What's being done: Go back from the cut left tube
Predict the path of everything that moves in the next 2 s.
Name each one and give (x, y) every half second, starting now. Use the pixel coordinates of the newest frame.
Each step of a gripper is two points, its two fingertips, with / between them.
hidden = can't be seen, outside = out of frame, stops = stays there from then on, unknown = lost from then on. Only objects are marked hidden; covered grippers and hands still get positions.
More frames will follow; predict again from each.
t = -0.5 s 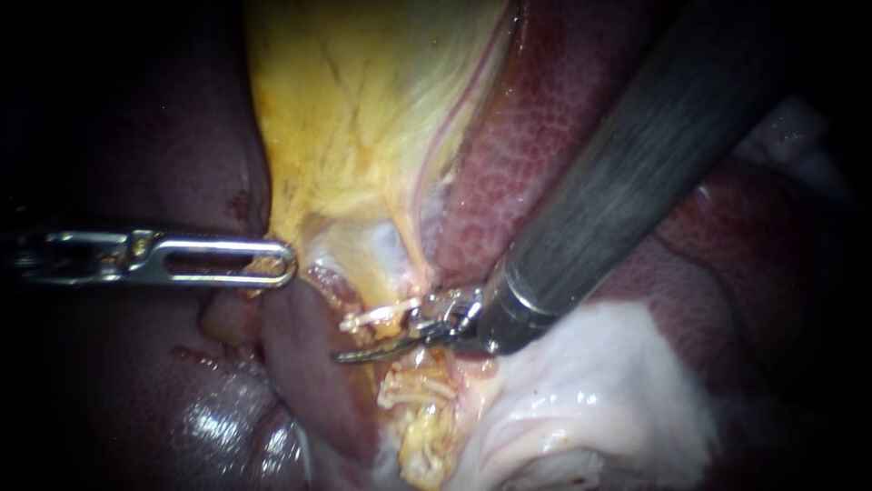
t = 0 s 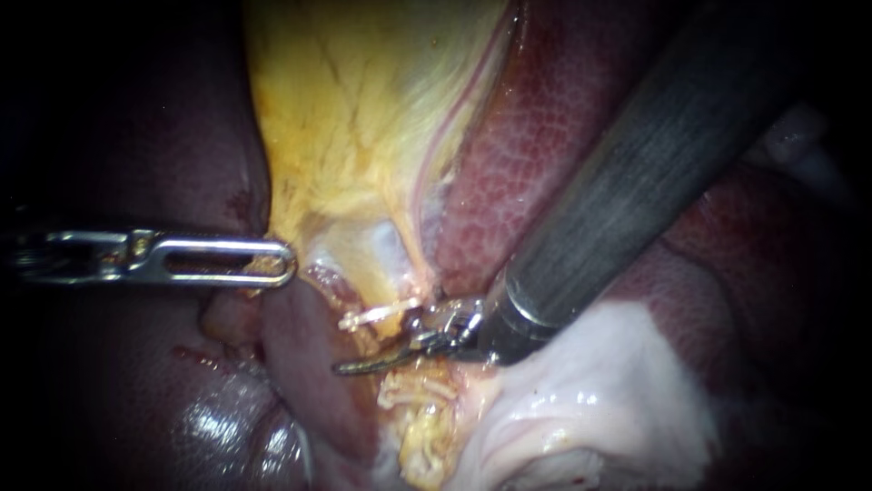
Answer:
yellow gallbladder: (376, 140) (376, 140) (376, 140) (381, 141) (403, 143)
left gripper: (296, 261)/(292, 269) (294, 261)/(290, 269) (294, 260)/(290, 268) (305, 260)/(301, 268) (357, 266)/(353, 274)
right gripper: (334, 368)/(335, 372) (339, 363)/(342, 396) (408, 348)/(427, 394) (497, 246)/(517, 304) (504, 240)/(524, 301)

